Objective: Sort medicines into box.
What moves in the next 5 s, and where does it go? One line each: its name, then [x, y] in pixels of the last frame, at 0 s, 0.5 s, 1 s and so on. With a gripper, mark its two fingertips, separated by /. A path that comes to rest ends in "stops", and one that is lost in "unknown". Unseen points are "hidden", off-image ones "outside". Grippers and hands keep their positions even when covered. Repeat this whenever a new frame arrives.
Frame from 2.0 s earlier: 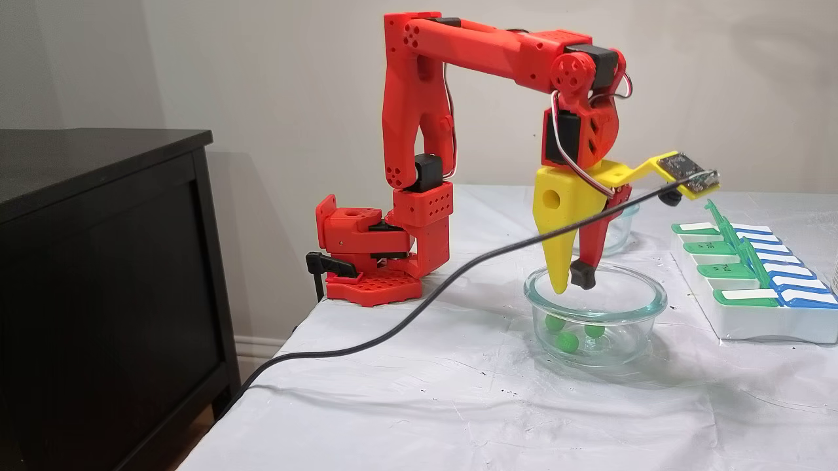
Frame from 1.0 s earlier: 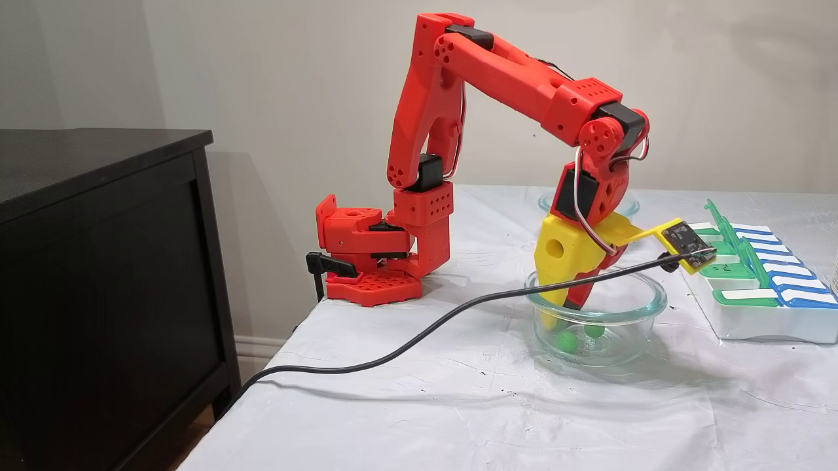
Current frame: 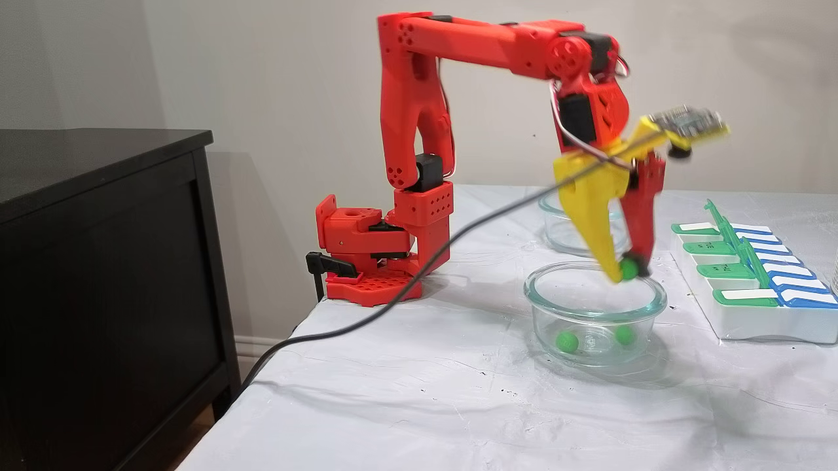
green ball: [628, 268] [680, 183] [678, 192] [683, 203] [689, 214] [693, 222] hidden hidden hidden hidden hidden
yellow and red gripper: [617, 281]/[639, 272] [673, 199]/[693, 181] [673, 205]/[691, 190] [679, 217]/[696, 200] [684, 228]/[702, 210] [684, 237]/[701, 219] [663, 238]/[676, 224] [641, 239]/[652, 229] [623, 246]/[633, 240] [623, 281]/[636, 275] [615, 295]/[628, 290]

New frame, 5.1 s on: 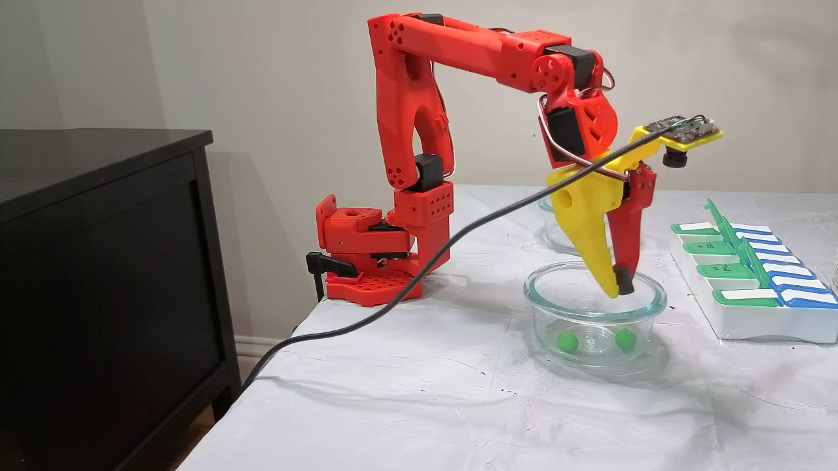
green ball: [626, 339] [626, 339] [626, 339] [626, 339] [626, 343] [626, 342] [631, 263] [673, 221] [700, 220] [712, 237] hidden
yellow and red gripper: [613, 297]/[626, 292] [596, 315]/[617, 306] [614, 334]/[630, 318] [619, 349]/[632, 334] [618, 356]/[631, 339] [621, 355]/[632, 338] [625, 278]/[642, 262] [666, 236]/[686, 217] [694, 234]/[712, 217] [707, 250]/[724, 233] [702, 263]/[724, 243]

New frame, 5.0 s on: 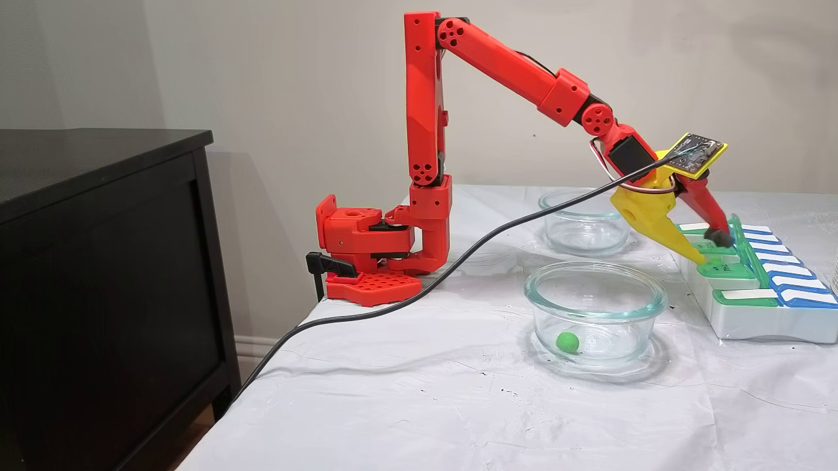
yellow and red gripper: [702, 263]/[724, 243] [680, 252]/[701, 233] [625, 244]/[636, 238] [580, 258]/[591, 254] [567, 268]/[577, 265] [567, 288]/[587, 284] [557, 312]/[591, 302] [558, 327]/[593, 311] [564, 328]/[601, 310] [567, 333]/[602, 313] [568, 337]/[602, 315]

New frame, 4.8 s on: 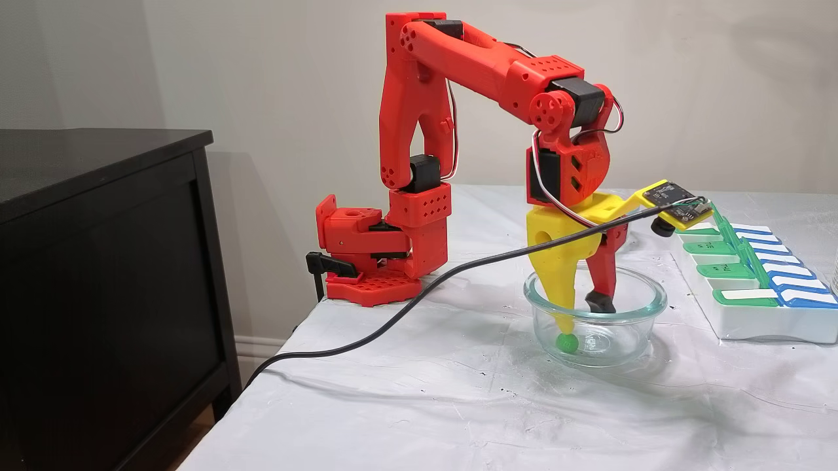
green ball: [567, 341] [558, 336] [551, 327] [551, 326] [552, 325] [601, 284] [681, 217] [696, 238] [711, 258] [723, 275] hidden
yellow and red gripper: [567, 335]/[602, 314] [565, 339]/[597, 315] [551, 338]/[580, 316] [546, 337]/[568, 321] [547, 337]/[567, 323] [595, 297]/[615, 282] [676, 233]/[694, 215] [690, 252]/[709, 236] [705, 272]/[725, 257] [717, 288]/[740, 273] [722, 289]/[752, 268]

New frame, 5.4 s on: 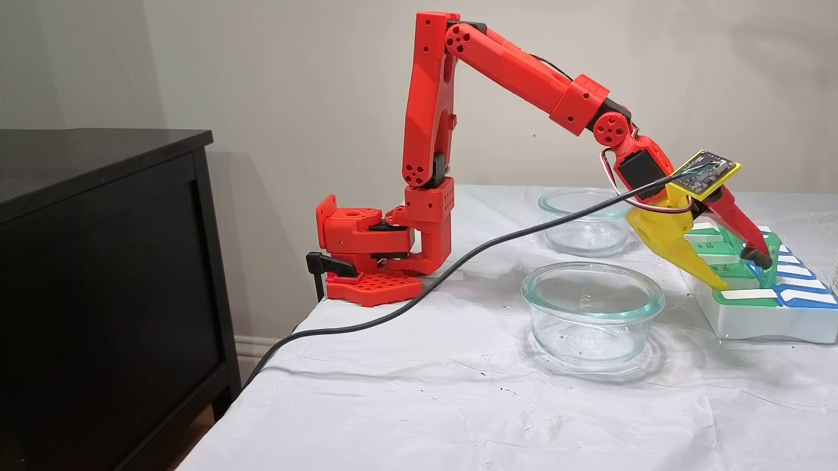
green pill box lid: [716, 217] [716, 217] [716, 217] [716, 217] [716, 217] [714, 220] [705, 229] [700, 234] stops
yellow and red gripper: [725, 289]/[762, 264] [707, 252]/[727, 237] [703, 188]/[711, 179] [717, 158]/[723, 149] [727, 177]/[734, 170] [727, 202]/[735, 195] [704, 223]/[714, 217] [687, 230]/[698, 224] [683, 230]/[693, 225] [678, 231]/[688, 226] [716, 218]/[727, 212]

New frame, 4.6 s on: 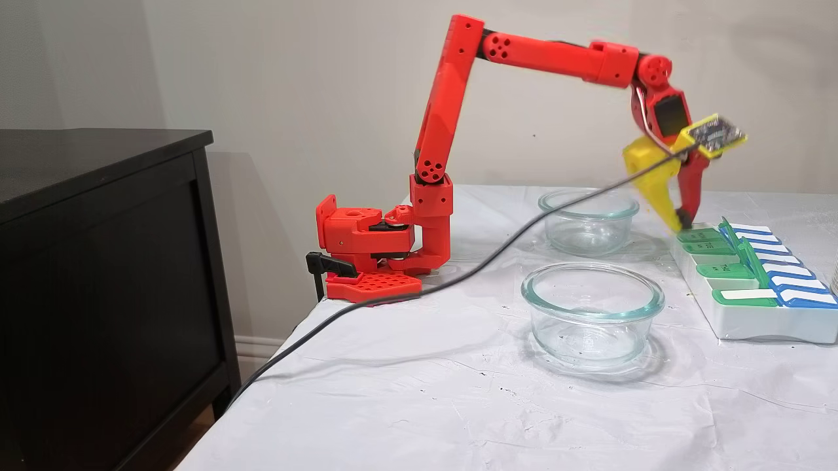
green pill box lid: [731, 237] [731, 237] [729, 238] [723, 242] [716, 255] stops
green pill box lid: [756, 263] [756, 263] [756, 263] [756, 263] [756, 263] [756, 263] [756, 263] [756, 263] [749, 267] [737, 280] [735, 283]
yellow and red gripper: [677, 232]/[687, 226] [726, 214]/[737, 208] [746, 216]/[756, 210] [727, 238]/[738, 232] [710, 249]/[720, 246] [708, 252]/[718, 250] [757, 243]/[767, 238] [755, 242]/[766, 237] [735, 254]/[747, 249] [713, 275]/[725, 272] [686, 249]/[698, 244]

